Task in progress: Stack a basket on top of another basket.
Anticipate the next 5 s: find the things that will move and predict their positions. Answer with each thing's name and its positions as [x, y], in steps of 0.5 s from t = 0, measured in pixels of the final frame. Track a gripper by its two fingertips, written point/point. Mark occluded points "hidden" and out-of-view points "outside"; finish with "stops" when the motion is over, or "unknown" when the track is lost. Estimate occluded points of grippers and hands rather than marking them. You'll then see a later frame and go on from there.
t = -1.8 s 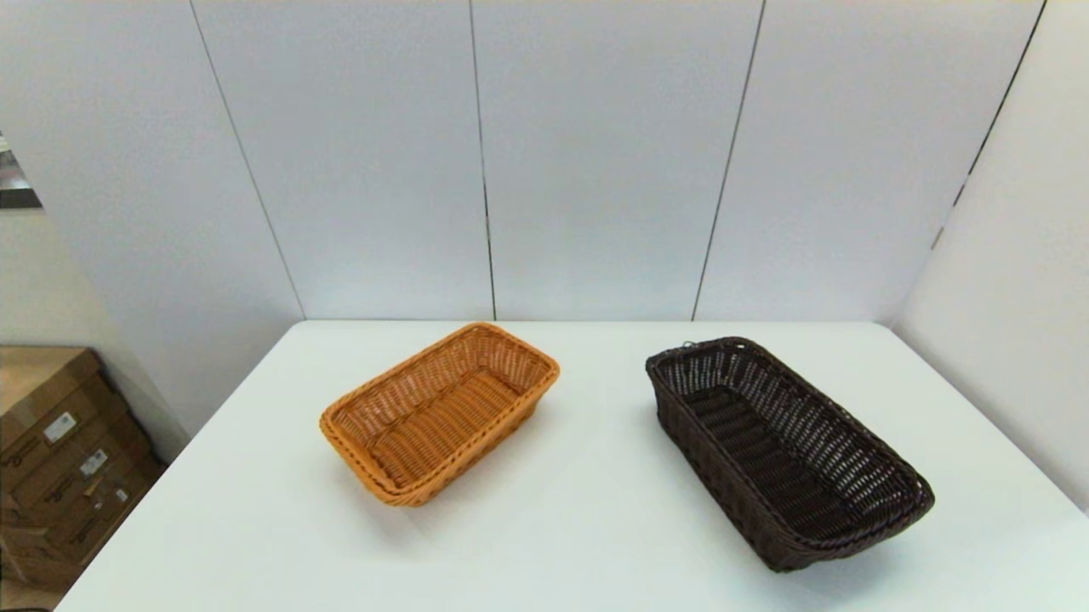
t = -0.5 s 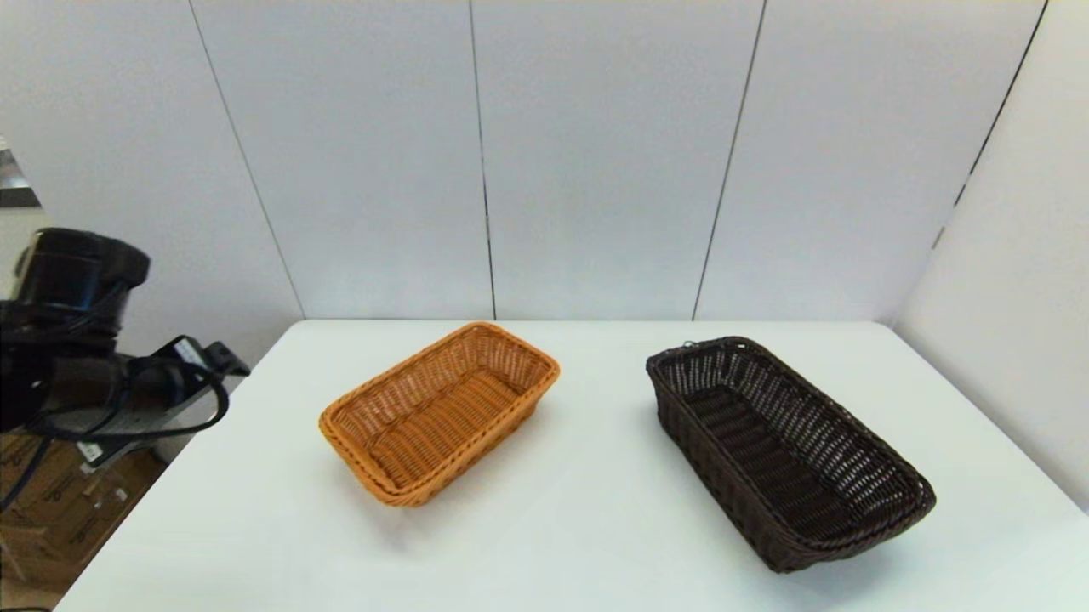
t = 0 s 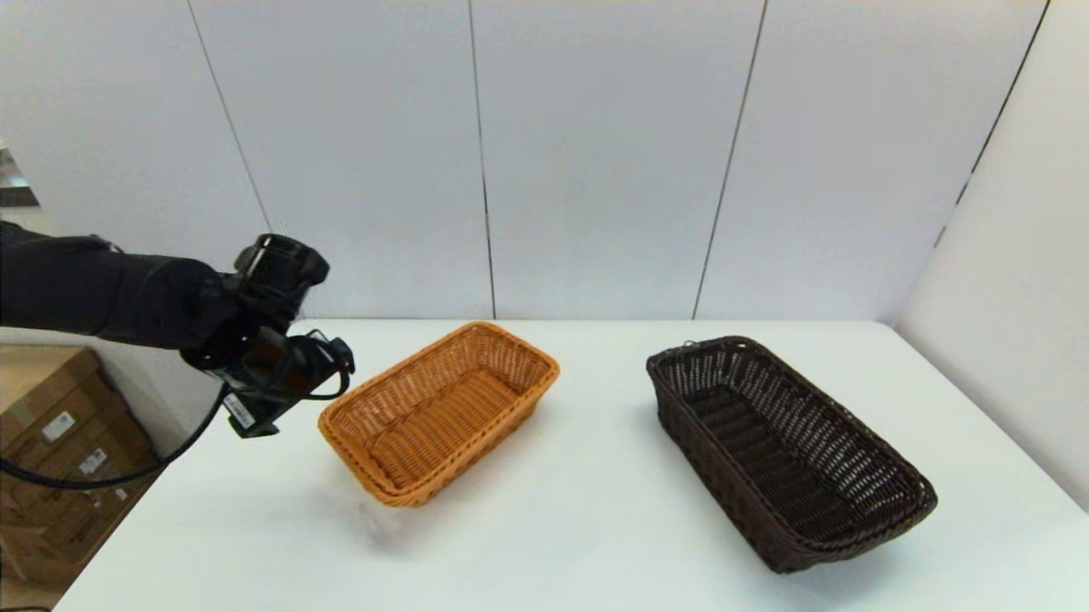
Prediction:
orange wicker basket: [441, 417] [441, 417] [441, 417] [441, 417] [445, 414] [450, 410] [459, 403] [482, 409] [511, 423] [529, 422] [552, 437]
robot's left gripper: [281, 427]/[348, 372] [320, 456]/[387, 400] [332, 491]/[397, 433] [352, 502]/[403, 455] [373, 478]/[382, 470] [373, 469]/[382, 460] [375, 436]/[384, 428] [378, 432]/[389, 426] [397, 436]/[407, 433] [422, 426]/[431, 423] [450, 444]/[459, 441]

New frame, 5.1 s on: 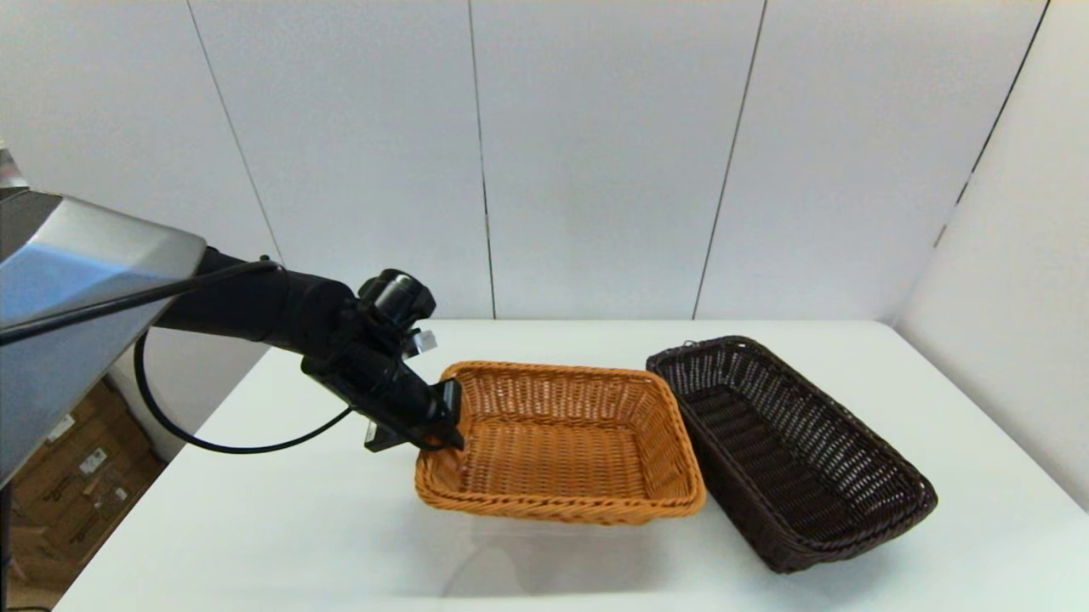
orange wicker basket: [558, 444] [560, 450] [554, 461] [550, 466] [553, 469] stops
robot's left gripper: [453, 449]/[462, 446] [454, 462]/[463, 459] [447, 466]/[457, 463] [443, 469]/[452, 466] [448, 470]/[458, 467] [449, 471]/[458, 468] [434, 473]/[472, 463] [406, 459]/[465, 441] [347, 430]/[416, 403] [248, 433]/[327, 400] [150, 493]/[241, 456]

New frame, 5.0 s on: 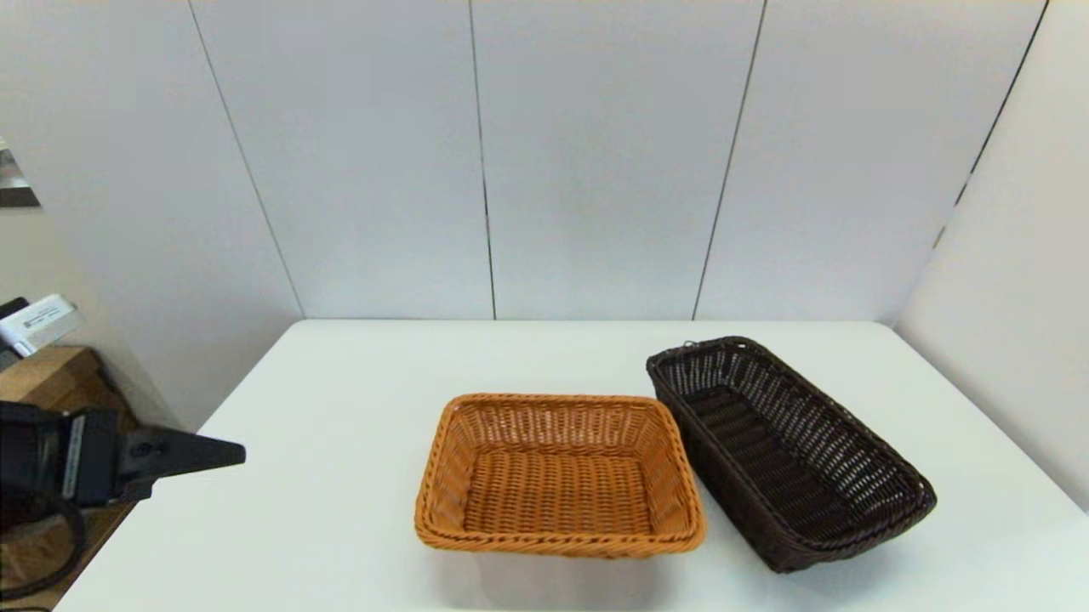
robot's left gripper: [150, 493]/[241, 456] [74, 601]/[166, 580] outside outside outside outside outside stops

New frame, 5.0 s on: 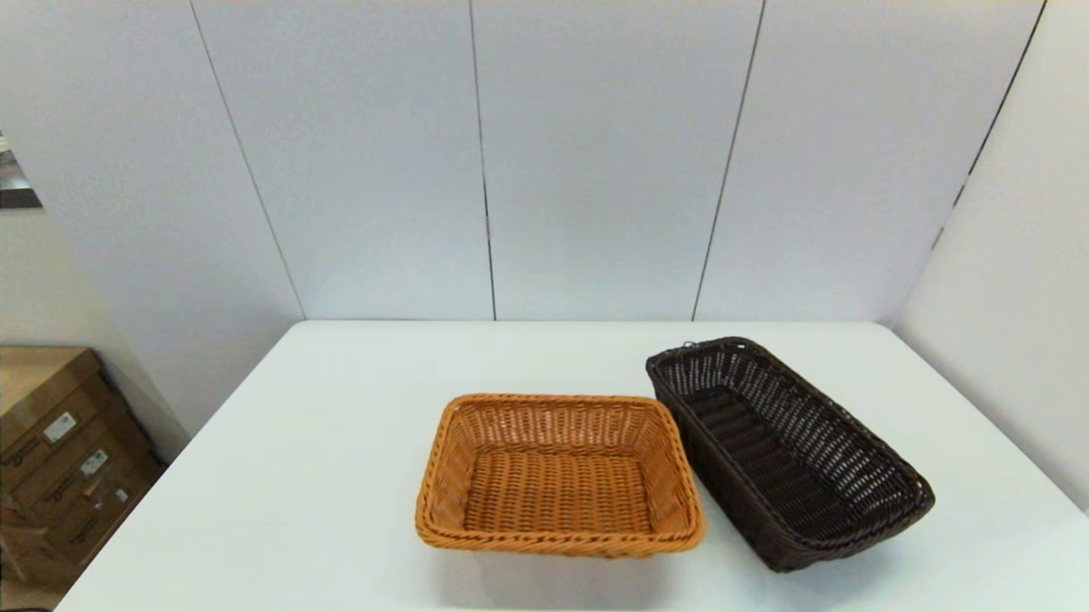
robot's right gripper: outside outside [1016, 501]/outside [856, 470]/[974, 533] [856, 478]/[968, 551] [850, 511]/[962, 582] [808, 514]/[907, 585] [812, 524]/[911, 596] [826, 531]/[894, 583] [851, 551]/[867, 563] [859, 534]/[872, 545]

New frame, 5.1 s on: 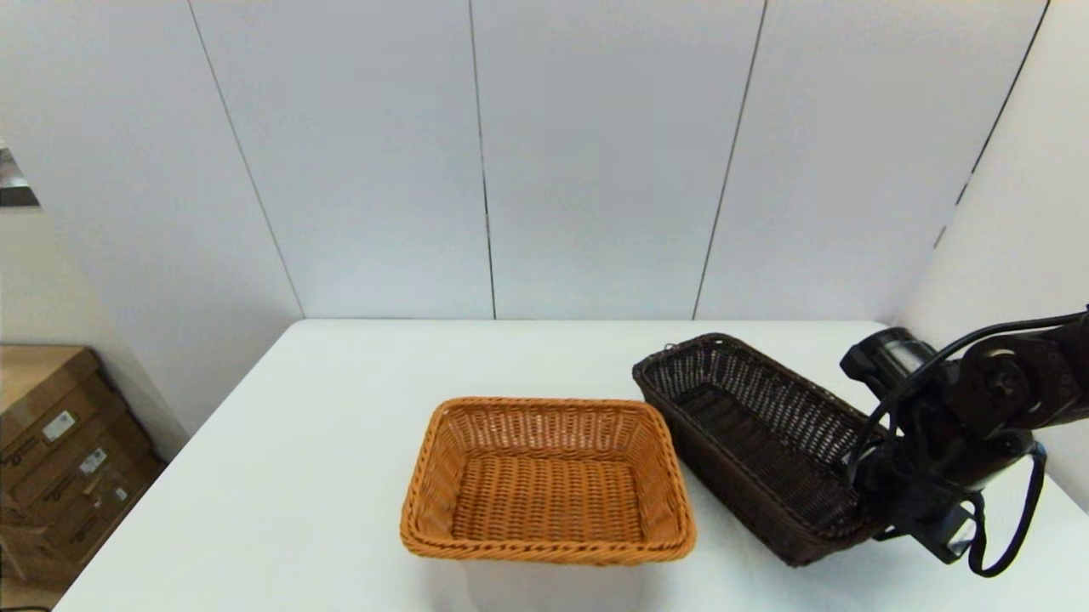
dark brown wicker basket: [776, 447] [781, 445] [788, 444] [800, 413] [812, 383] [802, 371] [743, 409] [668, 443] [595, 447] [537, 449] [520, 439]
robot's right gripper: [860, 528]/[873, 539] [868, 514]/[880, 525] [873, 501]/[884, 513] [876, 490]/[887, 502] [885, 456]/[894, 469] [905, 419]/[914, 432] [884, 452]/[896, 463] [804, 470]/[816, 478] [723, 458]/[735, 464] [659, 454]/[670, 459] [632, 445]/[642, 450]

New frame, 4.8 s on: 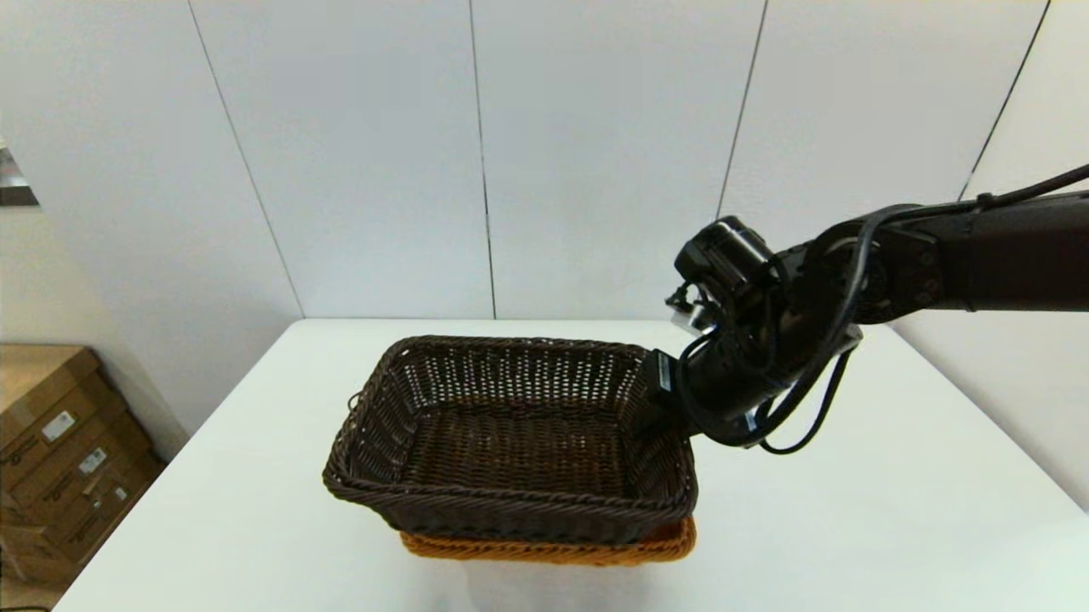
dark brown wicker basket: [516, 442] [527, 436] [529, 435] [547, 421] [549, 429] [550, 439] [550, 449] [550, 455] stops
robot's right gripper: [635, 444]/[645, 449] [635, 438]/[646, 443] [639, 444]/[649, 449] [653, 426]/[663, 431] [654, 430]/[664, 435] [655, 442]/[665, 447] [654, 451]/[664, 455] [656, 458]/[666, 463] [645, 450]/[685, 466] [638, 426]/[699, 451] [646, 383]/[714, 414]

